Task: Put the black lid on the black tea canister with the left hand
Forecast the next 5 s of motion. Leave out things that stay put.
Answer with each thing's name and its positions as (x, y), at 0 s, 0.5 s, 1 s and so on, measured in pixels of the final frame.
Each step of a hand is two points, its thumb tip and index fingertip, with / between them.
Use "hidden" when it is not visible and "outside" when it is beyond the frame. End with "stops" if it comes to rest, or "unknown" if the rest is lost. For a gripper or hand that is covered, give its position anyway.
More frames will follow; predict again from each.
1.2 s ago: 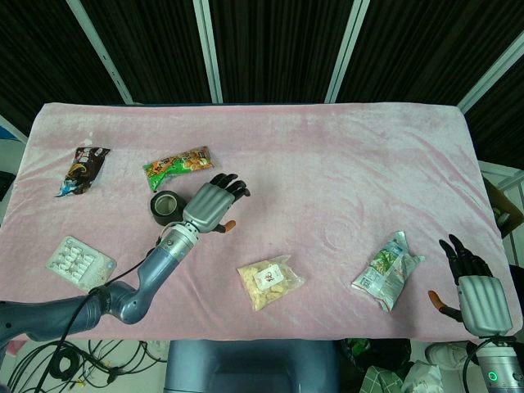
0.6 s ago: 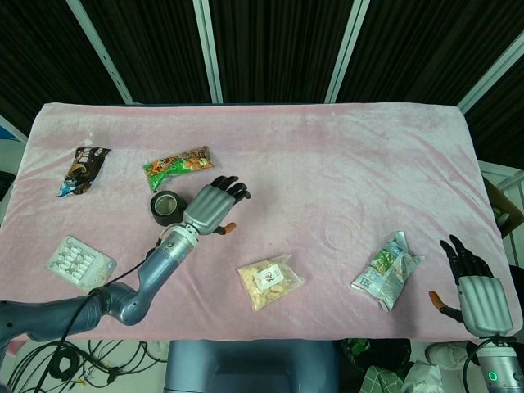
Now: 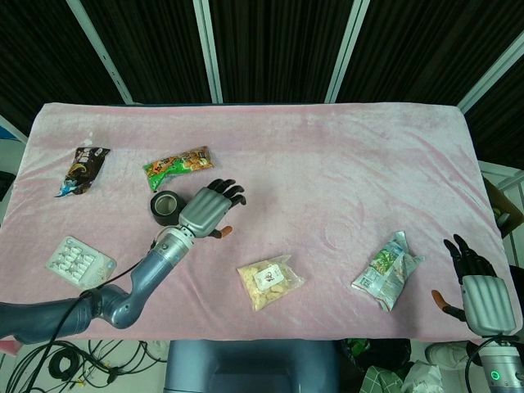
black round lid: hidden (156, 258) (156, 258) (156, 258) (156, 258) (156, 258) (153, 257) (153, 249) (156, 217) (160, 203) (163, 203)
left robot hand: (232, 228)/(245, 205) (173, 251)/(185, 233) (142, 262)/(153, 248) (144, 261)/(153, 251) (149, 260)/(156, 252) (153, 259)/(157, 252) (151, 257)/(154, 250) (152, 248)/(150, 242) (154, 216)/(153, 210) (157, 201)/(157, 195) (160, 201)/(159, 195)

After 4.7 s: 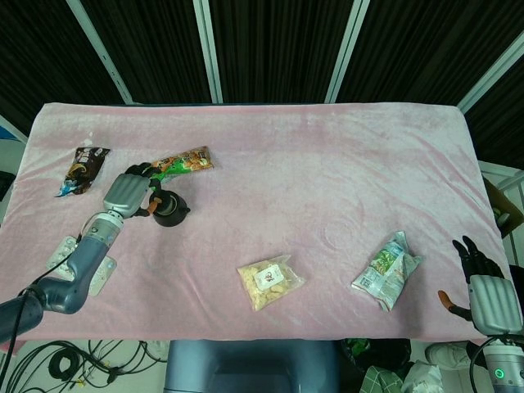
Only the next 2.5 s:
left robot hand: (158, 200)/(157, 195) (162, 202)/(161, 196) (165, 202)/(163, 196) (165, 203)/(164, 196) (165, 204)/(165, 188) (169, 205)/(174, 155)

